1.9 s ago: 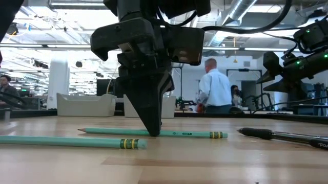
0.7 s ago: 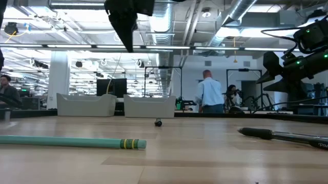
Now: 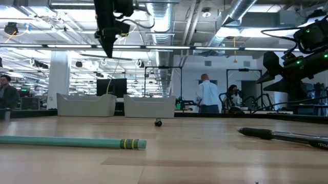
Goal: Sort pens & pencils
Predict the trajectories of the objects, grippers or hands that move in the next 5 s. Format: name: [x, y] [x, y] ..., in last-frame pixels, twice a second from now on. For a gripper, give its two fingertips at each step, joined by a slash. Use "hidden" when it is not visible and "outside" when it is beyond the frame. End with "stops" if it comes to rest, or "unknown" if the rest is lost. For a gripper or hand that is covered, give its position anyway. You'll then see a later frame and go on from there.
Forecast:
green pencil: [107, 57] [99, 61] [90, 80] [85, 92] [84, 95] [86, 95] [90, 96] [92, 97] [92, 98] [92, 99] hidden
gray plastic bin: [86, 105] [86, 105] [86, 105] [86, 105] [86, 105] [88, 105] [91, 105] stops
robot's left gripper: [109, 58]/[109, 58] [103, 62]/[103, 62] [92, 83]/[92, 83] [90, 93]/[90, 93] [89, 96]/[89, 96] [89, 93]/[89, 93] [96, 93]/[96, 93] [96, 98]/[96, 98] [98, 97]/[98, 97] [98, 97]/[98, 98] [104, 67]/[105, 67]

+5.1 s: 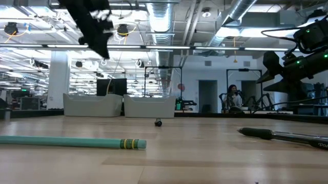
robot's left gripper: [108, 58]/[109, 58] [123, 6]/[123, 4] [136, 11]/outside [117, 52]/[109, 41] [116, 85]/[106, 78] [104, 129]/[86, 131] [100, 142]/[85, 147] [98, 144]/[85, 148] [91, 145]/[75, 150] [68, 153]/[46, 160] [68, 154]/[51, 160]

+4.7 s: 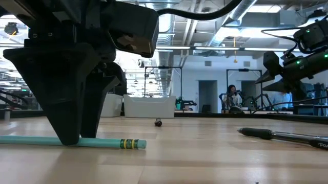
green pencil: [56, 141] [58, 139] [58, 139] [58, 137] [64, 126] [69, 114] [94, 85] [118, 60] [106, 65] [103, 75] [99, 85]
robot's left gripper: [72, 155]/[49, 162] [67, 155]/[57, 159] [56, 163]/[49, 167] [77, 156]/[76, 156] [87, 149]/[87, 149] [92, 141]/[92, 141] [118, 83]/[118, 83] [132, 57]/[132, 58] [116, 65]/[117, 65] [111, 71]/[111, 71] [108, 87]/[108, 87]

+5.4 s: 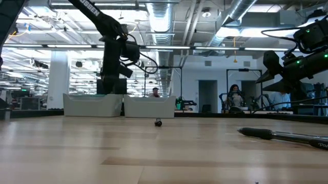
robot's left gripper: [107, 95]/[107, 95] [103, 95]/[103, 95] [106, 95]/[106, 95] [106, 95]/[106, 95] [105, 93]/[105, 95] [114, 70]/[115, 70] [157, 29]/[158, 26] [163, 6]/[164, 3] outside [102, 19]/[103, 17] [102, 24]/[102, 22]
robot's right gripper: [255, 83]/[263, 91] [255, 83]/[263, 91] [255, 83]/[263, 91] [255, 83]/[263, 91] [255, 83]/[263, 91] [255, 83]/[263, 90] [249, 75]/[254, 85] [248, 33]/[246, 46] [252, 6]/[251, 20] [264, 29]/[271, 39] [288, 13]/[298, 26]

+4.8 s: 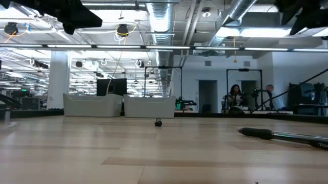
black pen: hidden hidden hidden hidden hidden hidden hidden hidden hidden [266, 74] [219, 53]
robot's right gripper: [282, 23]/[291, 34] [312, 6]/[322, 20] outside outside outside outside outside outside outside [285, 82]/[292, 86] [210, 50]/[214, 55]

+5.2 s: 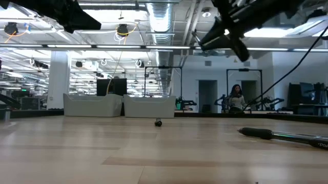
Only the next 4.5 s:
black pen: [199, 43] [186, 41] [173, 38] [167, 55] [162, 78] [157, 85] [155, 88] [154, 98] hidden hidden
robot's left gripper: [101, 28]/[101, 26] [100, 29]/[101, 28] [99, 31]/[100, 30] [99, 31]/[100, 30] [98, 35]/[99, 34] stops
robot's right gripper: [198, 43]/[200, 48] [189, 29]/[190, 33] [176, 39]/[177, 42] [163, 60]/[165, 62] [164, 86]/[166, 87] [164, 89]/[166, 90] [161, 93]/[163, 94] [161, 102]/[163, 103] [160, 101]/[162, 102] [157, 98]/[162, 101]

